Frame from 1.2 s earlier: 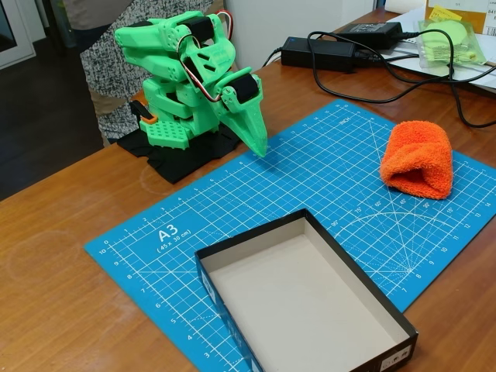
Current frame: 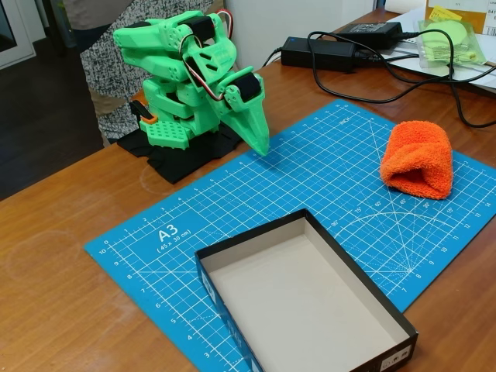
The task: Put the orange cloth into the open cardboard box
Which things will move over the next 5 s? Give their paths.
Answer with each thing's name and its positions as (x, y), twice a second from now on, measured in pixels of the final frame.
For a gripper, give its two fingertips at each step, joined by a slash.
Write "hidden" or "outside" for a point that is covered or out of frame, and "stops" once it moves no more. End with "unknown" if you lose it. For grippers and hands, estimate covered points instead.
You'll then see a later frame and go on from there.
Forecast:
orange cloth: (418, 160) (418, 160) (418, 160) (418, 160) (418, 161) (417, 161) (417, 162) (414, 162) (392, 156) (333, 145) (258, 199)
gripper: (266, 153)/(266, 153) (265, 153)/(265, 153) (266, 151)/(266, 151) (313, 59)/(348, 46) (352, 132)/(420, 138) (391, 162)/(457, 162) (391, 178)/(449, 178) (386, 181)/(400, 181) (387, 174)/(390, 174) (339, 134)/(342, 134) (259, 211)/(259, 212)

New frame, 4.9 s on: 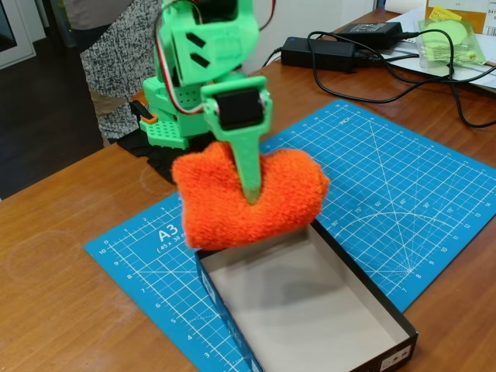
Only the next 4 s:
orange cloth: (250, 196) (291, 210) (293, 257) (293, 288) (306, 284) (311, 282) stops
open cardboard box: (302, 304) (302, 304) (304, 304) (310, 303) (325, 298) (331, 296) stops
gripper: (254, 202)/(254, 203) (314, 204)/(318, 203) (273, 252)/(277, 252) (284, 302)/(288, 301) (287, 281)/(326, 274) (298, 179)/(338, 170) (288, 101)/(288, 101) (266, 124)/(266, 124) unknown

